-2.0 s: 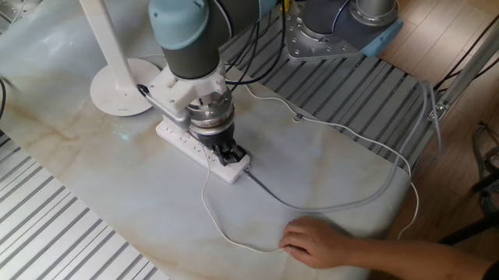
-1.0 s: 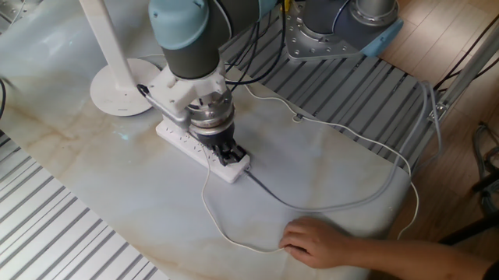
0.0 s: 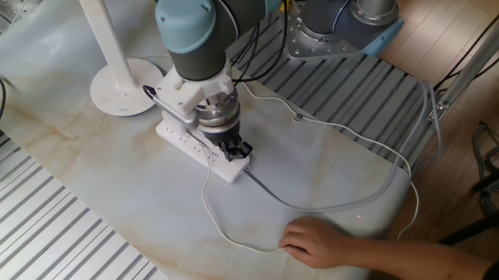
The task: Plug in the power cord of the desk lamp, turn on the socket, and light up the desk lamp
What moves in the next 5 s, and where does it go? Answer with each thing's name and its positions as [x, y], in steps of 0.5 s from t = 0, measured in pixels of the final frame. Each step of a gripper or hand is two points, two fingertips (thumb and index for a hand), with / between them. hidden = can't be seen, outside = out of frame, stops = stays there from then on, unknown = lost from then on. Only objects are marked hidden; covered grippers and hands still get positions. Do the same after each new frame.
white power strip: [203, 150] [203, 150] [203, 150] [203, 150] [203, 150] [203, 151] [206, 154] [210, 157] stops
human hand: [285, 248]/[279, 245] [285, 248]/[279, 245] [285, 249]/[280, 246] [292, 253]/[287, 250] [288, 224]/[285, 216] [278, 206]/[274, 198] [280, 208]/[276, 200] [283, 210]/[278, 203] stops
gripper: [232, 157]/[231, 157] [219, 150]/[219, 150] [188, 136]/[187, 136] [150, 113]/[150, 113] [122, 100]/[121, 100] [103, 91]/[102, 90] [94, 89]/[93, 89] [94, 93]/[94, 93] stops

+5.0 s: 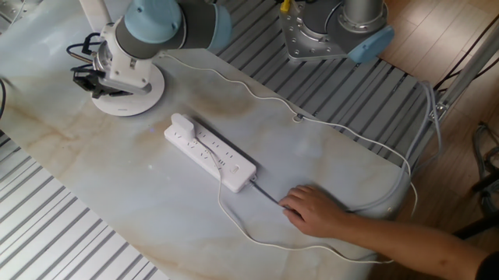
gripper: [97, 95]/[96, 95] [97, 96]/[97, 96] [98, 97]/[98, 97] [99, 98]/[98, 98] [100, 99]/[100, 99] [104, 99]/[103, 99] [107, 99]/[107, 99] [114, 100]/[113, 100] [121, 101]/[121, 100] [130, 101]/[130, 101] [139, 102]/[139, 101]

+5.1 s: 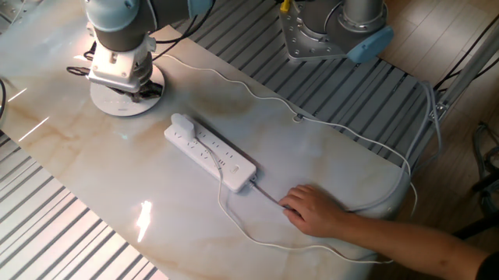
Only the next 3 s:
human hand: [284, 211]/[278, 203] [284, 211]/[278, 203] [284, 211]/[278, 203] [284, 211]/[278, 203] [284, 211]/[278, 203] [294, 245]/[288, 240] [304, 278]/[298, 278]
gripper: [141, 102]/[141, 101] [146, 99]/[146, 99] [157, 89]/[157, 88] [185, 84]/[185, 84] [223, 103]/[223, 102] [217, 132]/[216, 132] [209, 139]/[208, 138]

